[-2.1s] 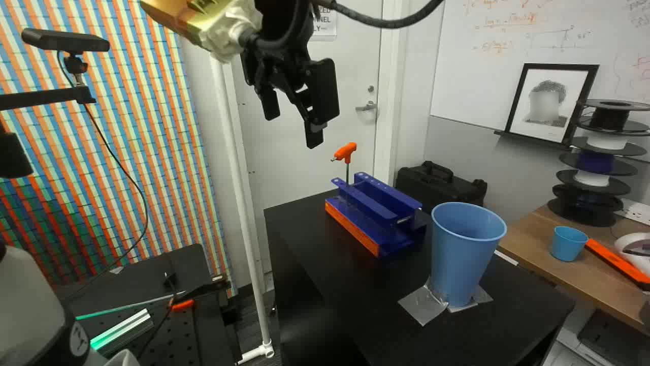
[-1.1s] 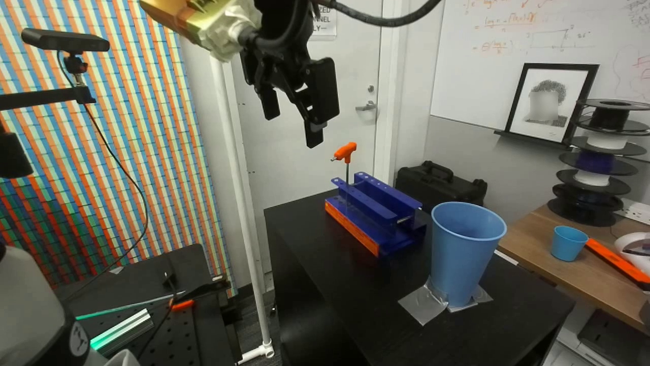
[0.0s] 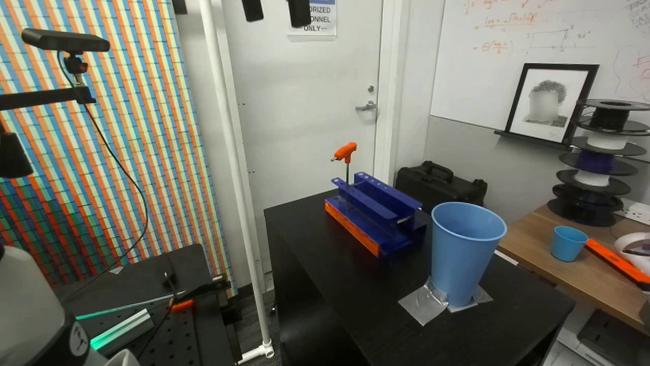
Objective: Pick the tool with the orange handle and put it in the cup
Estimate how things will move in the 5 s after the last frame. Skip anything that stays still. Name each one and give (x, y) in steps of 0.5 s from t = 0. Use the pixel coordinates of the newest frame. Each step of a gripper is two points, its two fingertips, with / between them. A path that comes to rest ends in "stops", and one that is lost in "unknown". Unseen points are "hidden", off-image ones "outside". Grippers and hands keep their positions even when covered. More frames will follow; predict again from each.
gripper: (302, 28)/(258, 24) outside outside outside outside outside outside outside outside outside outside

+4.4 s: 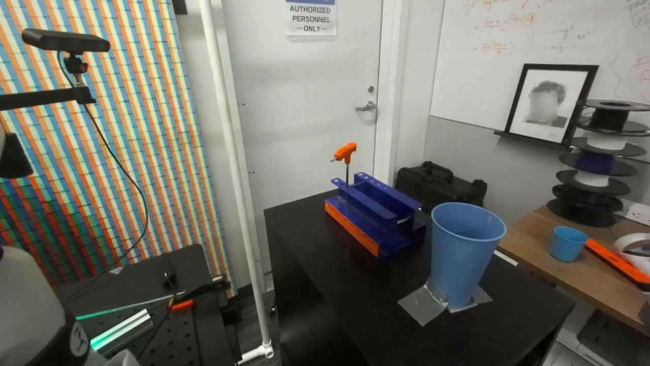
blue and orange tool rack: (376, 213) (376, 213) (376, 213) (376, 213) (376, 213) (376, 213) (376, 213) (376, 213) (376, 213) (382, 213) (390, 212)
gripper: outside outside (430, 79)/(368, 48) (437, 103)/(375, 68) (439, 105)/(386, 86) (410, 107)/(369, 100) (381, 115)/(342, 112) (361, 140)/(324, 136) (363, 161)/(332, 159) (361, 169)/(351, 170) (365, 169)/(359, 169)

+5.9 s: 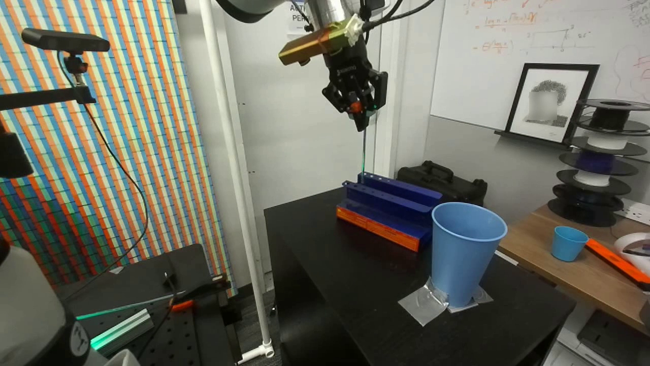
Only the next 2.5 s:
orange T-handle hex key: (362, 120) (366, 98) (407, 110) (444, 114) (453, 118) (499, 229)
gripper: (366, 131)/(363, 131) (372, 105)/(369, 106) (415, 123)/(410, 124) (455, 128)/(449, 129) (467, 131)/(458, 133) (481, 151)/(434, 156)

